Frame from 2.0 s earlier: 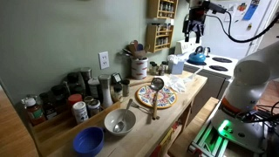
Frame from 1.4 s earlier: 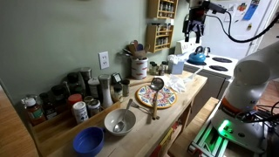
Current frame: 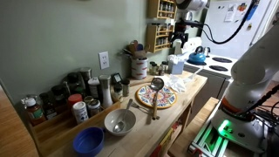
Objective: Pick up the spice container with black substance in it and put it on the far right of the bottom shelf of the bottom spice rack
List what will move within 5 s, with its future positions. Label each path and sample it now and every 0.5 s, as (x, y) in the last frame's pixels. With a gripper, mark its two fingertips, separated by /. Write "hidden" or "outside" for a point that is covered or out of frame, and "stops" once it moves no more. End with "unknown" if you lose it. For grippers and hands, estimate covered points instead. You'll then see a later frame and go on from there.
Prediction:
spice jar with black contents: (161, 70) (161, 70) (161, 70) (161, 70) (161, 70) (161, 70) (161, 70) (162, 67) (165, 58) (168, 49) (167, 40)
gripper: (182, 48)/(172, 48) (174, 54)/(166, 54) (171, 58)/(164, 59) (171, 59)/(163, 60) (167, 62)/(159, 64) (166, 65)/(158, 67) (164, 67)/(159, 68) (164, 67)/(160, 68) (168, 60)/(164, 61) (171, 46)/(168, 47) (171, 36)/(168, 37)

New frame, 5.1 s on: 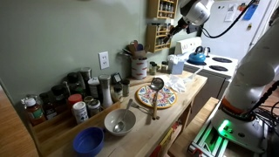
spice jar with black contents: (167, 38) (167, 36) (165, 36) (164, 37) (163, 36) (161, 37) (160, 39) stops
gripper: (171, 35)/(168, 36) (171, 34)/(168, 35) (170, 34)/(167, 35) (169, 33)/(166, 34) (167, 34)/(164, 34) (164, 35)/(161, 36) (163, 37)/(160, 38) (161, 39)/(159, 40) (159, 41)/(157, 41) (159, 42)/(156, 42) (162, 40)/(157, 41)

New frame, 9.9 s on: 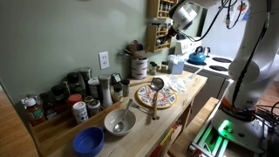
gripper: (161, 44)/(161, 44) (160, 46)/(160, 46) (160, 45)/(160, 45) (160, 44)/(160, 44) (160, 45)/(160, 45) (162, 46)/(161, 46) (165, 43)/(162, 43) (167, 39)/(163, 39) (165, 39)/(160, 39) (163, 40)/(158, 41) (162, 41)/(157, 42)

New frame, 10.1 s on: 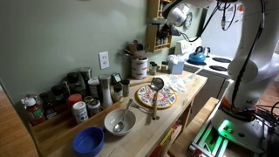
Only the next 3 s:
gripper: (158, 41)/(155, 41) (162, 40)/(156, 40) (162, 42)/(157, 42) (165, 44)/(160, 43) (170, 40)/(165, 40) (176, 32)/(170, 31) (179, 28)/(172, 28)

